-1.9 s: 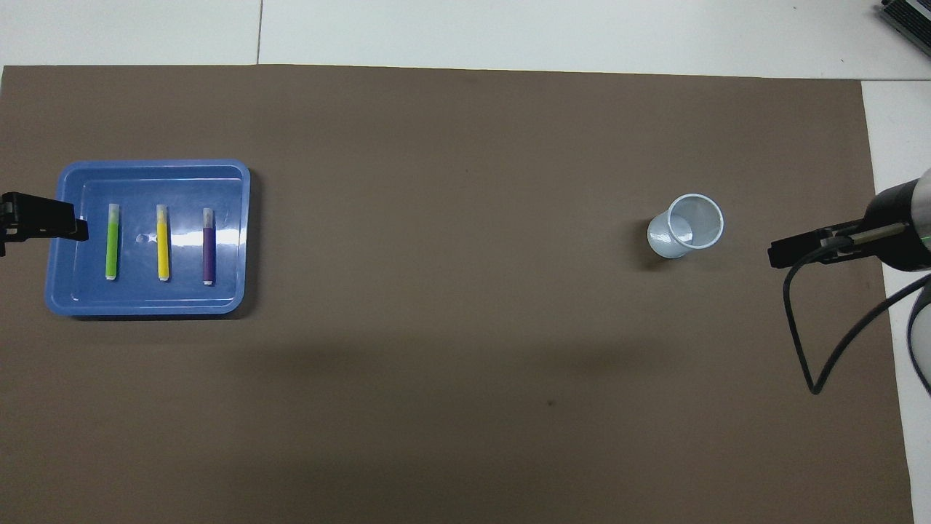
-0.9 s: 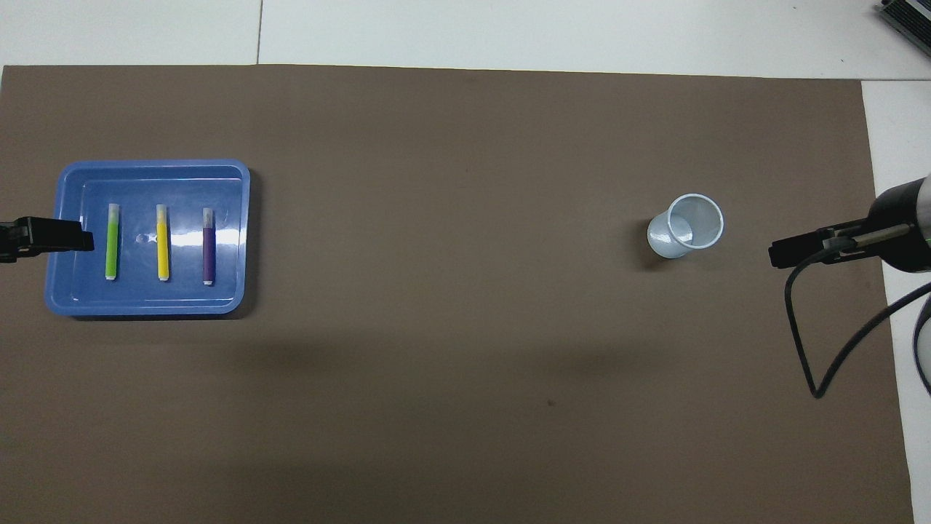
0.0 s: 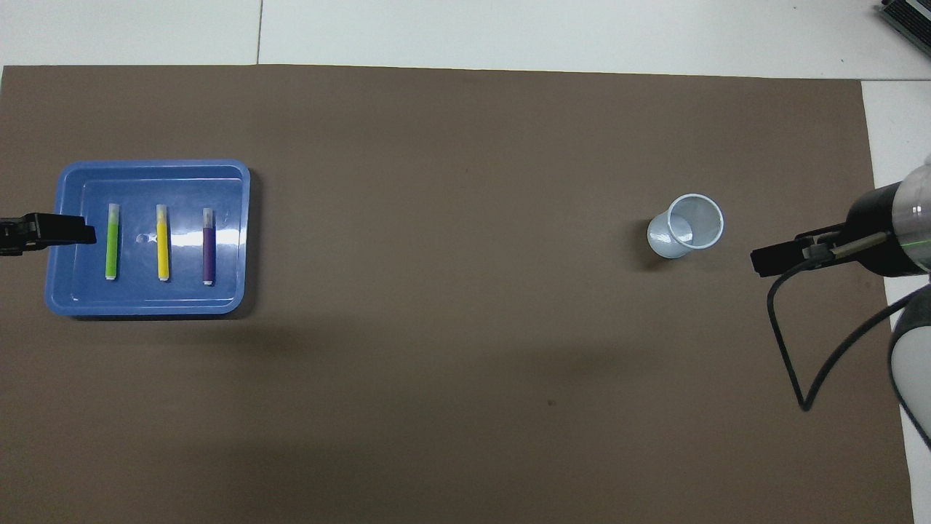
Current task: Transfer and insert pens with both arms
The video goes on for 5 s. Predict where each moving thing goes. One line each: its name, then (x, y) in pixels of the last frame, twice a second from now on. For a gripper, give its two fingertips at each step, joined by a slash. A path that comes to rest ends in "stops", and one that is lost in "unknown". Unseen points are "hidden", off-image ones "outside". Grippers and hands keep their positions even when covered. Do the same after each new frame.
robot's left gripper: (86, 234)/(16, 246) (96, 224)/(31, 237) (128, 215)/(70, 226) (172, 208)/(119, 216) (195, 226)/(148, 232) (211, 236)/(172, 241) (219, 236)/(189, 241) (221, 239)/(193, 245) (220, 240)/(196, 244) stops
robot's right gripper: (836, 242)/(760, 261) (803, 232)/(729, 255) (792, 234)/(719, 254) (785, 235)/(712, 255) (785, 236)/(712, 255) (779, 237)/(707, 256) (782, 238)/(711, 256) (792, 237)/(720, 254) (794, 237)/(723, 254) (805, 236)/(733, 252) (796, 236)/(725, 254)

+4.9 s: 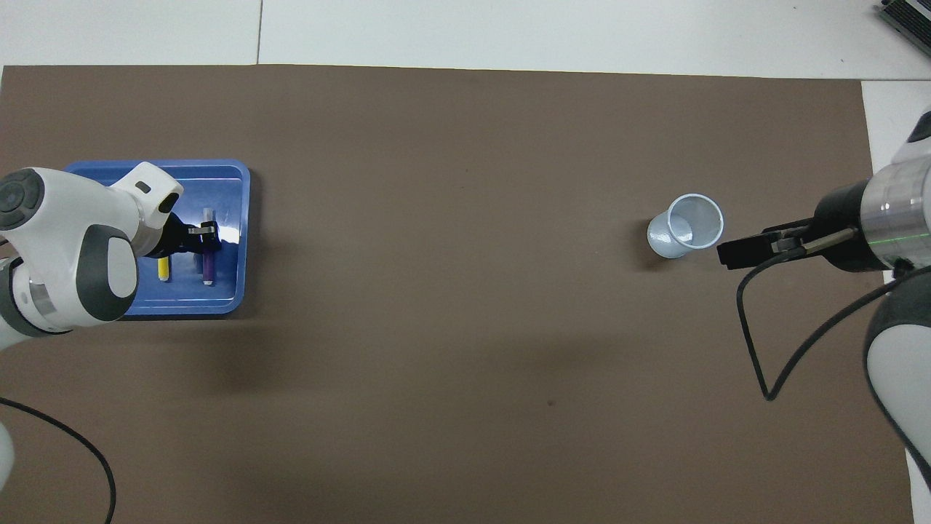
purple pen: (208, 246) (207, 247) (183, 234) (141, 254) (140, 279) (223, 278) (318, 256) (363, 250) (386, 250) stops
robot's left gripper: (218, 242)/(200, 246) (213, 244)/(204, 245) (190, 230)/(181, 232) (147, 248)/(137, 251) (131, 275)/(121, 281) (233, 266)/(225, 276) (322, 242)/(320, 255) (378, 238)/(378, 252) (388, 241)/(388, 255) (393, 238)/(394, 252) (397, 239)/(399, 253)
robot's right gripper: (796, 236)/(725, 254) (786, 238)/(717, 254) (773, 243)/(705, 253) (719, 267)/(653, 253) (663, 267)/(602, 238) (613, 277)/(557, 237) (530, 284)/(470, 246) (476, 270)/(416, 233) (465, 254)/(407, 218) (446, 264)/(390, 231) (440, 263)/(391, 233)

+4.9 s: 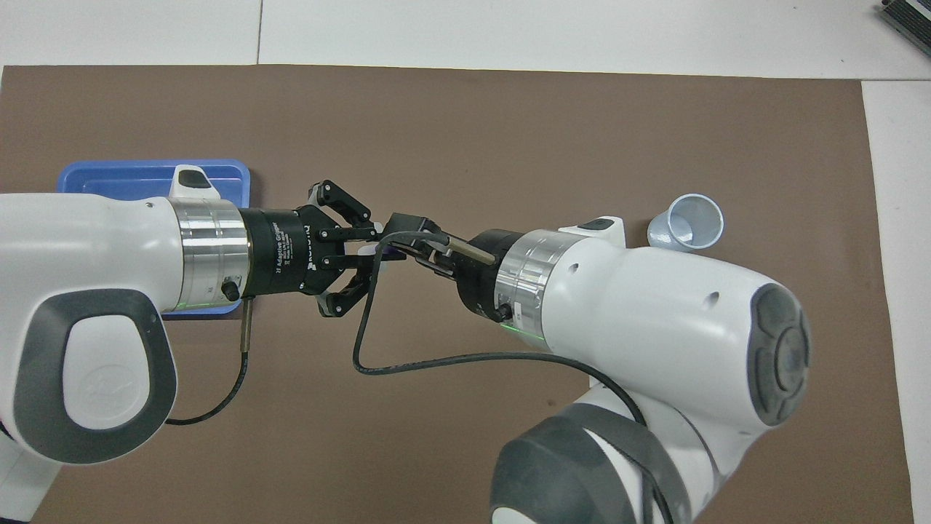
purple pen: (390, 250) (391, 252) (391, 252) (390, 251) (418, 250) (454, 249) (612, 236) (705, 209) (717, 205) (715, 212) (711, 222)
robot's left gripper: (397, 237)/(399, 251) (397, 241)/(398, 255) (397, 241)/(398, 255) (394, 239)/(395, 253) (394, 230)/(397, 265) (378, 212)/(383, 290) (318, 259)/(295, 329) (248, 255)/(210, 316) (242, 267)/(189, 310) (185, 262)/(126, 286) (174, 236)/(112, 246)
robot's right gripper: (441, 264)/(390, 234) (442, 258)/(394, 230) (430, 251)/(402, 235) (423, 246)/(411, 240) (426, 244)/(414, 238) (484, 241)/(472, 239) (634, 221)/(623, 226) (728, 196)/(718, 204) (732, 195)/(722, 203) (732, 200)/(723, 208) (733, 211)/(725, 218)

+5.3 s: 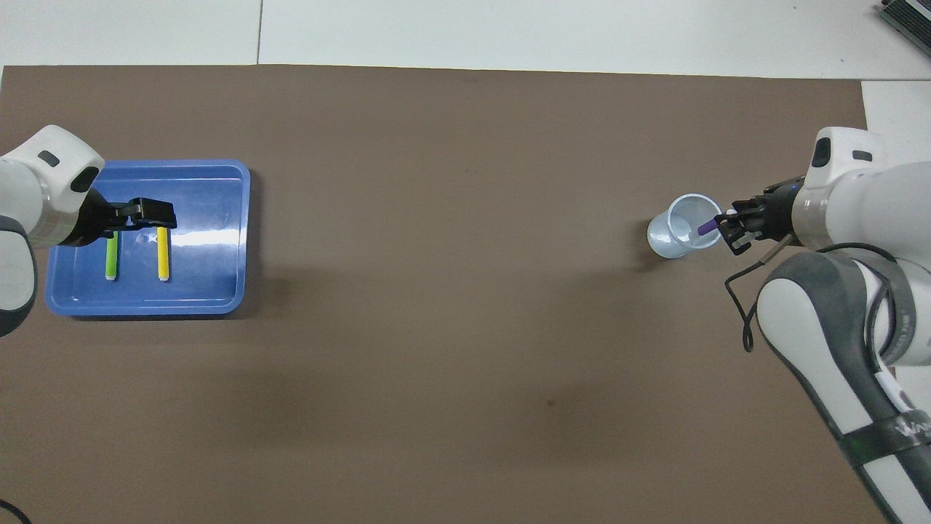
purple pen: (708, 227) (692, 217) (692, 217) hidden hidden hidden hidden hidden hidden hidden hidden
yellow pen: (163, 243) (163, 243) (163, 243) (163, 243) (163, 243) (163, 242) (159, 244) (171, 259) (184, 287) (197, 302) (279, 291)
robot's left gripper: (170, 220)/(111, 230) (164, 214)/(116, 224) (165, 222)/(128, 231) (171, 231)/(143, 239) (172, 234)/(150, 240) (168, 236)/(159, 238) (160, 236)/(151, 238) (181, 249)/(172, 254) (177, 282)/(166, 289) (200, 288)/(189, 295) (277, 280)/(270, 291)
robot's right gripper: (736, 208)/(720, 221) (750, 196)/(712, 226) (713, 190)/(661, 219) (687, 203)/(632, 223) (626, 227)/(572, 221) (582, 250)/(528, 231) (561, 259)/(511, 231) (546, 260)/(497, 229) stops

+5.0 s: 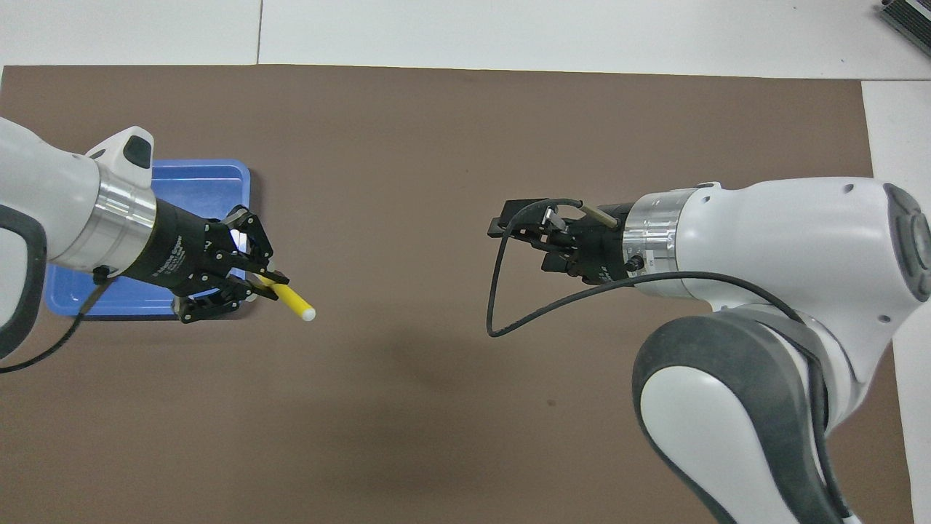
yellow pen: (281, 291) (408, 273) (420, 259) (426, 258) (424, 257) (419, 253) (419, 252) (425, 251) (504, 239) (625, 215) (716, 198)
robot's left gripper: (280, 280)/(272, 291) (403, 265)/(402, 277) (417, 248)/(418, 261) (425, 250)/(426, 263) (425, 250)/(425, 263) (420, 245)/(420, 259) (417, 244)/(418, 257) (411, 224)/(414, 285) (333, 231)/(323, 304) (285, 264)/(244, 318) (239, 264)/(182, 301)
robot's right gripper: (544, 261)/(495, 230) (533, 258)/(487, 221) (498, 256)/(457, 212) (465, 267)/(425, 223) (464, 261)/(430, 225) (456, 253)/(438, 235) (452, 250)/(444, 241) (454, 248)/(444, 240) (522, 235)/(511, 233) (672, 210)/(661, 215) (728, 181)/(718, 189)

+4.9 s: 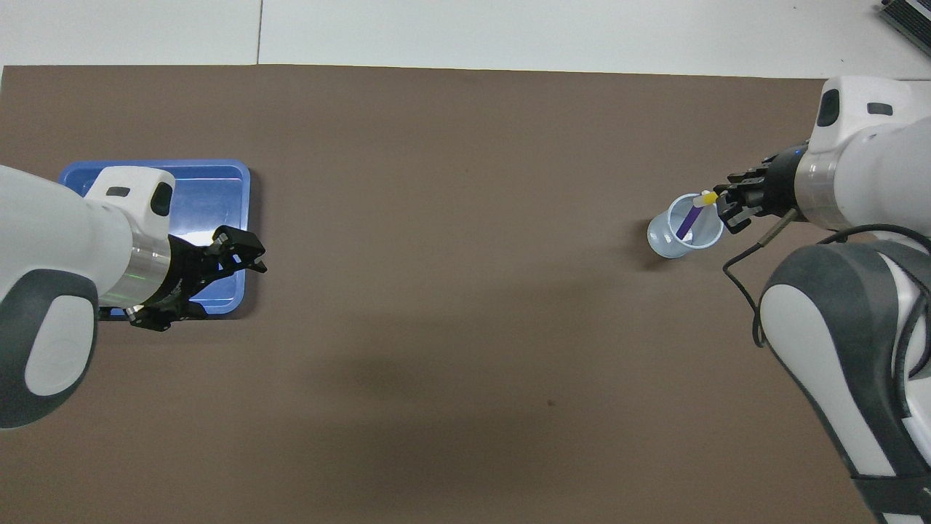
yellow pen: (714, 196) (720, 204) (707, 221) (684, 239) (685, 239) (685, 239) hidden hidden hidden hidden hidden
robot's left gripper: (261, 266)/(208, 309) (187, 257)/(124, 279) (139, 238)/(75, 245) (135, 224)/(76, 233) (120, 222)/(65, 229) (130, 214)/(85, 218) (130, 219)/(91, 223) (126, 228)/(95, 231) (126, 230)/(104, 232) stops
robot's right gripper: (732, 183)/(721, 192) (735, 192)/(725, 200) (723, 207)/(714, 214) (731, 200)/(699, 226) (711, 179)/(659, 214) (657, 196)/(603, 214) (617, 216)/(562, 216) (594, 234)/(537, 224) (570, 248)/(514, 231) (565, 251)/(510, 231) (554, 259)/(499, 235)

